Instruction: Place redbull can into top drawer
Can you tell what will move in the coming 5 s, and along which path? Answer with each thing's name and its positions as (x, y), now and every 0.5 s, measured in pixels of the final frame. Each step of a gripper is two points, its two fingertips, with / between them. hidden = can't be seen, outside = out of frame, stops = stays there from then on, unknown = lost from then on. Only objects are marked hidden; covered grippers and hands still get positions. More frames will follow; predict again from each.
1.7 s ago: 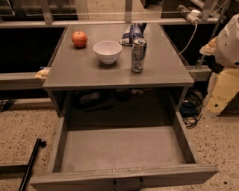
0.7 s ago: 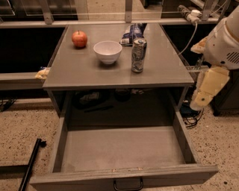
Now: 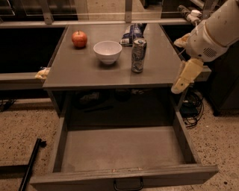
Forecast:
red bull can: (139, 55) (139, 55) (139, 55) (139, 55) (139, 55) (139, 55) (139, 55) (139, 55) (139, 55) (141, 56) (153, 63)
robot gripper: (175, 91)/(175, 43) (172, 83)/(173, 37) (167, 78)/(168, 34) (160, 73)/(162, 30) (152, 67)/(155, 27) (145, 64)/(150, 27) (139, 65)/(144, 33) (135, 64)/(139, 39) (133, 60)/(137, 43) (136, 60)/(139, 46) (148, 68)/(149, 54)

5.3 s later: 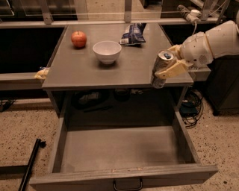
red bull can: (162, 69) (166, 77) (164, 87) (161, 99) (158, 109) (156, 118) (153, 123) (152, 129) (153, 131) stops
robot gripper: (156, 75)/(156, 61) (161, 83)/(157, 67) (159, 94)/(155, 78) (156, 106)/(152, 90) (154, 116)/(150, 101) (152, 124)/(148, 109) (149, 130)/(146, 116) (149, 136)/(145, 121) (150, 138)/(146, 124) stops

